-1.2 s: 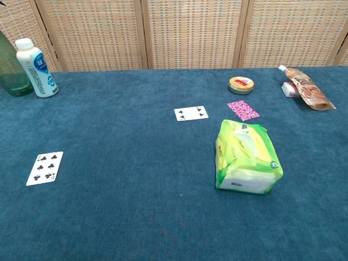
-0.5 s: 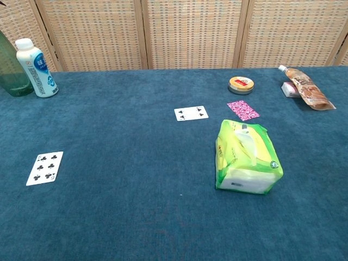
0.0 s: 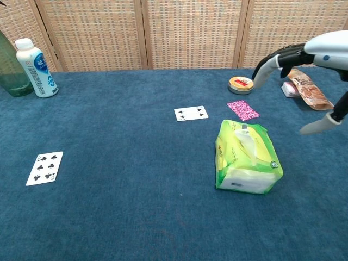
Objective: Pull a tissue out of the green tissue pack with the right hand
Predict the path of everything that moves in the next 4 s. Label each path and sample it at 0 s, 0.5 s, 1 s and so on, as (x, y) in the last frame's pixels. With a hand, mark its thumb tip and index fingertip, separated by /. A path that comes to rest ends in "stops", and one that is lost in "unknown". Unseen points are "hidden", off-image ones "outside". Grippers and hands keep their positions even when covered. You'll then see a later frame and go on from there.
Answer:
white tissue: (246, 143) (246, 143) (247, 143) (249, 136) (251, 88) (239, 21) (222, 61) (236, 107) (239, 113)
right robot hand: (301, 132)/(256, 87) (264, 147)/(223, 117) (252, 148)/(233, 136) (251, 129)/(253, 125) (262, 79)/(263, 74) outside (235, 34)/(235, 28) (259, 90)/(245, 69) (292, 80)/(259, 20)

